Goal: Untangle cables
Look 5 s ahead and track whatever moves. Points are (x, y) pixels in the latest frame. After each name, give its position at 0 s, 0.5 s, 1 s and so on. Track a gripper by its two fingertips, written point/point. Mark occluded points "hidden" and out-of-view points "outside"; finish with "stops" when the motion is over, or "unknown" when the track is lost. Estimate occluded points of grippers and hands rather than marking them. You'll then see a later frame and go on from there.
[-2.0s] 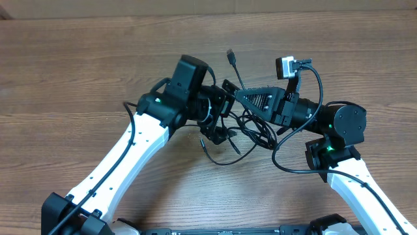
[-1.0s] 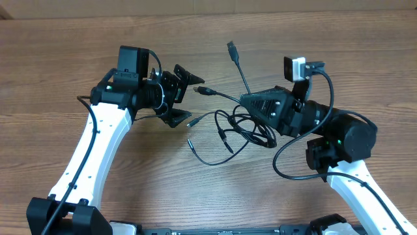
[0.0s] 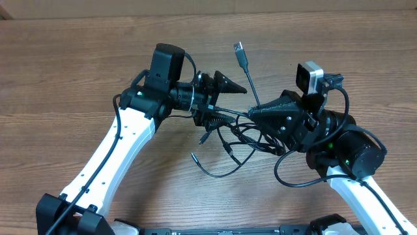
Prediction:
black cable bundle: (244, 134) (245, 136) (246, 138) (246, 147) (250, 149) (249, 144) (249, 137) (251, 140) (255, 140) (253, 135) (235, 122)
robot's left gripper: (235, 119)/(245, 91) (235, 123)/(247, 91) (231, 135)/(241, 97) (224, 148)/(234, 111) (230, 156)/(244, 119) (219, 145)/(229, 108) (218, 144)/(228, 107) (235, 150)/(248, 113) (244, 136)/(248, 123) (246, 129)/(246, 129) (228, 114)/(228, 113)
robot's right gripper: (250, 111)/(250, 111) (250, 111)/(250, 111) (250, 112)/(250, 112) (250, 112)/(250, 112) (250, 111)/(250, 111) (251, 109)/(251, 109) (253, 106)/(253, 106) (253, 106)/(253, 106) (250, 107)/(250, 107) (253, 116)/(247, 99) (258, 127)/(243, 90)

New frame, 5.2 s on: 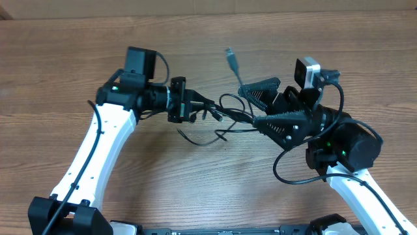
black cable bundle: (228, 116) (208, 101) (205, 86) (206, 82) (214, 88) (213, 84) (209, 81) (210, 83) (213, 84) (217, 86) (216, 86)
robot's left gripper: (213, 104)/(213, 103) (186, 89)/(186, 89) (181, 69)/(181, 69) (190, 69)/(190, 69) (199, 71)/(199, 71) (201, 69)/(201, 69) (197, 67)/(197, 67) (197, 67)/(197, 67) (206, 70)/(206, 70) (204, 68)/(204, 68) (155, 95)/(180, 87)
robot's right gripper: (253, 118)/(240, 88) (243, 74)/(239, 78) (235, 87)/(240, 102) (233, 94)/(241, 105) (235, 96)/(240, 99) (235, 97)/(239, 99) (235, 96)/(241, 98) (234, 95)/(238, 97) (235, 96)/(237, 97) (236, 96)/(236, 96) (236, 92)/(236, 92)

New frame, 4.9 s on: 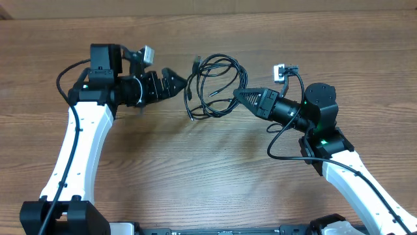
black cable bundle: (216, 87) (218, 83) (222, 79) (225, 76) (224, 78) (222, 81) (221, 82) (223, 80) (225, 75) (221, 70) (186, 108)
robot's left gripper: (164, 91)/(186, 82) (160, 97)/(184, 99) (187, 95)/(196, 101) (199, 94)/(213, 93) (209, 95)/(216, 93) (205, 97)/(207, 96) (199, 93)/(200, 93) (205, 91)/(205, 91) (202, 87)/(202, 87) (191, 85)/(191, 85) (162, 105)/(162, 105)
robot's right gripper: (235, 93)/(235, 93) (239, 90)/(239, 90) (244, 85)/(244, 85) (245, 85)/(245, 85) (242, 86)/(242, 86) (236, 88)/(236, 88) (234, 87)/(234, 87) (237, 79)/(237, 79) (250, 61)/(250, 61) (268, 46)/(268, 46) (302, 27)/(302, 27)

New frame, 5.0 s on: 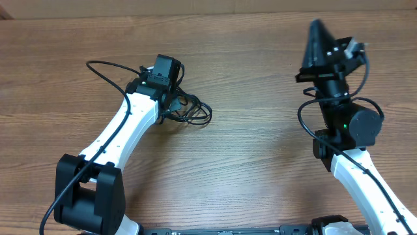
black cable bundle: (186, 108) (186, 105) (188, 108) (191, 113) (194, 116) (193, 115) (189, 115) (196, 115) (196, 113) (189, 118) (188, 123)
robot's left gripper: (161, 105)/(161, 105) (168, 108)/(168, 108) (169, 108)/(169, 108) (171, 103)/(171, 102) (187, 111)/(187, 111) (186, 111)/(186, 111) (169, 110)/(170, 109) (189, 110)/(189, 110) (178, 103)/(178, 103) (166, 101)/(166, 101) (164, 102)/(164, 102)
robot's right gripper: (308, 25)/(308, 25) (252, 76)/(252, 83) (227, 118)/(239, 112) (206, 143)/(216, 127) (212, 136)/(222, 121) (214, 133)/(218, 127) (215, 125)/(218, 121) (216, 125)/(219, 121) (216, 125)/(218, 124) (227, 114)/(228, 112) (258, 95)/(261, 94)

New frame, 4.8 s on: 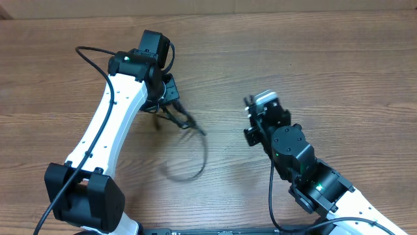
black cable bundle: (182, 125) (198, 119) (206, 114) (205, 116) (199, 118) (195, 116) (201, 116) (206, 116) (207, 114) (199, 107) (208, 109)
robot's left gripper: (164, 102)/(164, 102) (183, 97)/(183, 97) (198, 97)/(198, 97) (196, 99)/(196, 99) (182, 100)/(182, 100) (175, 99)/(175, 98) (193, 102)/(193, 102) (194, 104)/(194, 104) (193, 103)/(193, 103) (179, 94)/(179, 94) (196, 97)/(196, 97)
robot's right gripper: (250, 98)/(252, 97) (226, 120)/(237, 111) (213, 135)/(221, 126) (215, 130)/(224, 122) (228, 121)/(237, 115) (220, 138)/(227, 131) (214, 136)/(221, 129) (221, 132)/(222, 131) (221, 133)/(228, 125) (218, 130)/(227, 120) (217, 127)/(225, 119)

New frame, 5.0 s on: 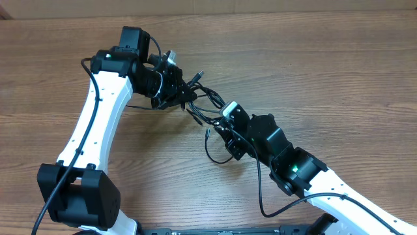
black cable bundle: (208, 109) (208, 107) (207, 105) (197, 107) (188, 116) (163, 113) (177, 106) (191, 110) (191, 110) (191, 128) (198, 127)
robot's left gripper: (196, 97)/(196, 97) (200, 96)/(200, 96) (200, 96)/(201, 96) (186, 80)/(186, 80) (161, 91)/(161, 91) (131, 96)/(131, 96) (153, 82)/(153, 82) (179, 84)/(179, 84) (176, 83)/(177, 83) (151, 82)/(154, 76) (142, 95)/(153, 67)
robot's right gripper: (217, 127)/(225, 119) (223, 121)/(226, 119) (225, 119)/(226, 119) (215, 135)/(215, 135) (209, 128)/(209, 128) (218, 107)/(218, 107) (220, 113)/(225, 109) (211, 117)/(219, 110) (215, 126)/(215, 126) (216, 135)/(216, 135) (211, 125)/(211, 125)

